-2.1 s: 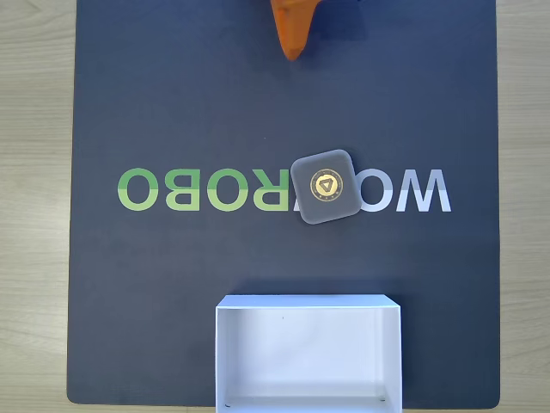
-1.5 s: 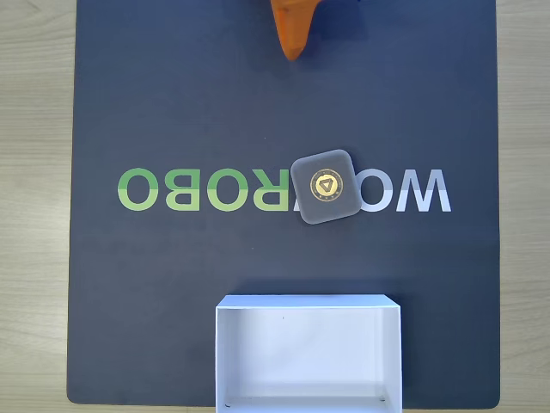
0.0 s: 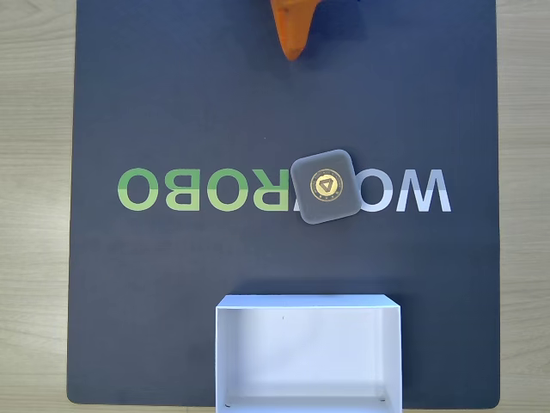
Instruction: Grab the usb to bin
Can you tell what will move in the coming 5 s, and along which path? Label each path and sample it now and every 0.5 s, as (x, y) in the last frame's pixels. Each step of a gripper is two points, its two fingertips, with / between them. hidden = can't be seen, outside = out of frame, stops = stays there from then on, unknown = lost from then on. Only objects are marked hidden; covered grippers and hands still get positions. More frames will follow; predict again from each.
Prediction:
grey USB case with gold emblem: (326, 187) (326, 187) (326, 187) (326, 187) (326, 187) (326, 187) (326, 187) (326, 187) (326, 187) (323, 185) (309, 176)
gripper: (290, 59)/(290, 59) (293, 72)/(293, 73) (308, 154)/(308, 155) (369, 154)/(370, 155) (346, 135)/(364, 184) (324, 133)/(340, 200) (321, 148)/(335, 212) (320, 158)/(334, 219) (320, 170)/(333, 229) (320, 170)/(330, 217) (313, 173)/(326, 236)

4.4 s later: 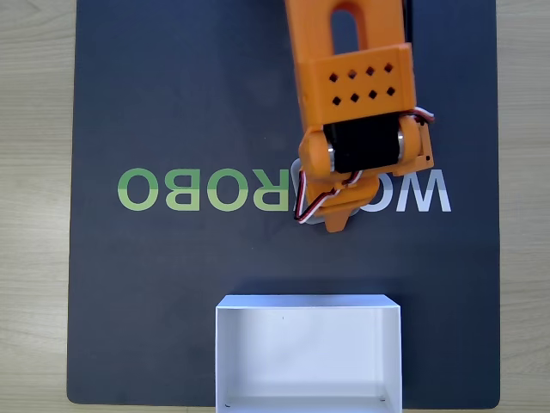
grey USB case with gold emblem: (326, 187) (312, 178) (297, 169) (298, 248) (299, 328) (299, 391) (301, 390) (320, 378) (315, 373) (308, 367) (307, 365)
gripper: (320, 170)/(330, 217) (321, 179)/(334, 238) (292, 149)/(302, 209) (296, 348)/outside (299, 379)/outside (302, 376)/outside (301, 376)/outside (317, 354)/outside (317, 352)/outside (317, 349)/outside (318, 349)/outside

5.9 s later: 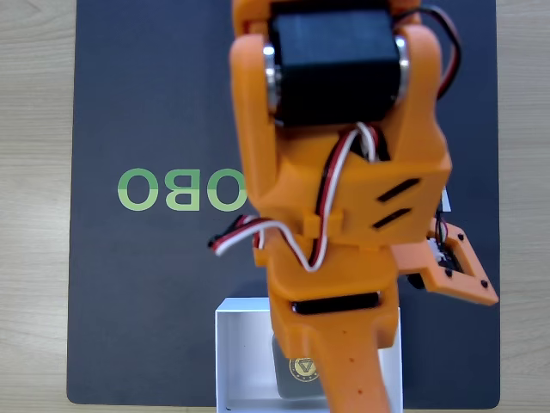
gripper: (313, 308)/outside (315, 209)/(331, 298) (308, 62)/(313, 76) (310, 23)/(316, 34) (293, 57)/(296, 68) (283, 60)/(284, 71) stops

